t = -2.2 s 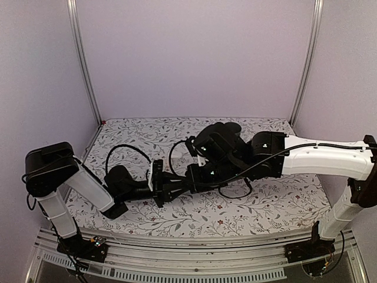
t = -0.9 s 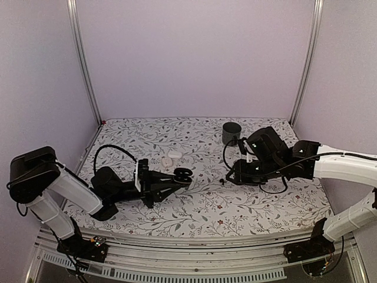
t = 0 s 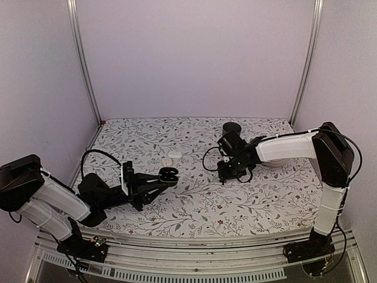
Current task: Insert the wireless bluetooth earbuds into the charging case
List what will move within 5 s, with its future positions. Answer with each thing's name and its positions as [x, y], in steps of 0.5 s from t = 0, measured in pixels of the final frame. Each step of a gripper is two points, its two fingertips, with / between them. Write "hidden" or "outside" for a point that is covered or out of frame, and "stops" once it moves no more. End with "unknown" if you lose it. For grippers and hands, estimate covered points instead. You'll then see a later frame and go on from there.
black charging case: [168, 175] [165, 175] [164, 174] [164, 173] [164, 171] [163, 168] [163, 165] [166, 166] [168, 165] [169, 161] [166, 157]
robot's left gripper: [166, 179]/[167, 185] [161, 179]/[163, 185] [161, 178]/[162, 184] [163, 180]/[165, 186] [162, 178]/[163, 184] [161, 173]/[162, 179] [160, 170]/[162, 176] [163, 170]/[165, 175] [166, 170]/[168, 174] [167, 166]/[169, 171] [165, 162]/[167, 167]
robot's right gripper: [220, 176]/[227, 175] [217, 180]/[224, 178] [218, 180]/[223, 178] [217, 181]/[222, 179] [216, 183]/[222, 181] [216, 183]/[221, 182] [217, 183]/[220, 182] [209, 163]/[212, 162] [190, 146]/[194, 145] [172, 150]/[177, 148] [168, 146]/[172, 145]

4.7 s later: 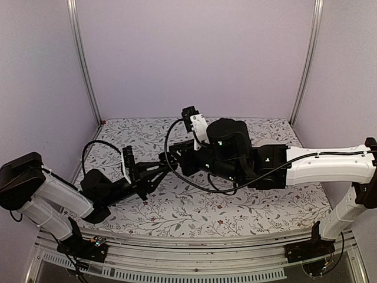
black charging case: [168, 159] [166, 156] [164, 154] [163, 153] [161, 151] [159, 150] stops
robot's left gripper: [166, 164]/[168, 169] [164, 160]/[165, 165] [162, 159]/[164, 163] [161, 158]/[163, 162] [159, 156]/[161, 160] [158, 154]/[160, 158] [157, 153]/[159, 157] [156, 152]/[158, 156] [156, 152]/[158, 156] [157, 153]/[160, 157] [158, 154]/[161, 158]
robot's right gripper: [171, 149]/[175, 147] [169, 148]/[173, 146] [169, 146]/[173, 145] [166, 146]/[171, 145] [164, 145]/[169, 144] [164, 145]/[168, 144] [164, 144]/[168, 143] [162, 144]/[166, 142] [162, 144]/[166, 142] [162, 145]/[168, 144] [163, 147]/[169, 145]

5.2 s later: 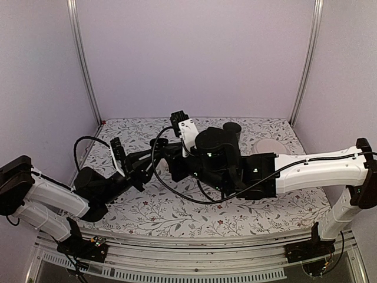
black charging case: [160, 146] [157, 141] [162, 153] [172, 165] [177, 156] [192, 172] [196, 183] stops
robot's left gripper: [157, 150]/[160, 154] [156, 145]/[159, 149] [159, 157]/[160, 162] [168, 169]/[167, 175] [171, 158]/[171, 162] [189, 173]/[191, 173] [184, 178]/[196, 176] [161, 160]/[173, 159] [116, 147]/[131, 143] [86, 146]/[105, 144] [83, 155]/[103, 154]
robot's right gripper: [160, 152]/[167, 149] [158, 167]/[165, 163] [188, 157]/[198, 154] [179, 162]/[186, 159] [182, 162]/[189, 158] [212, 171]/[221, 171] [217, 173]/[229, 175] [255, 146]/[274, 154] [297, 148]/[316, 156] [290, 146]/[310, 148] [290, 145]/[310, 147]

